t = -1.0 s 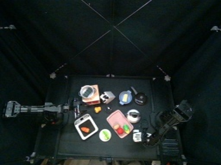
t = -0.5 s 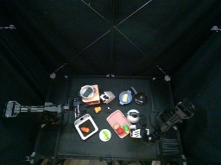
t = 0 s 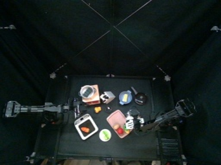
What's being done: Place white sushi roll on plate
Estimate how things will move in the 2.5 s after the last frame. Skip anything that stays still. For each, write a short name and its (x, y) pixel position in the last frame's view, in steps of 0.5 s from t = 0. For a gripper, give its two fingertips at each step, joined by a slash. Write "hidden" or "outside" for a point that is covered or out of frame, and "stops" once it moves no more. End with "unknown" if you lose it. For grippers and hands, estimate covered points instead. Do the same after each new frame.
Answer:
robot's right gripper: (125, 122)/(131, 120) (120, 117)/(124, 114) (117, 116)/(121, 112) (115, 118)/(118, 113) (115, 118)/(118, 113) (115, 120)/(119, 114)

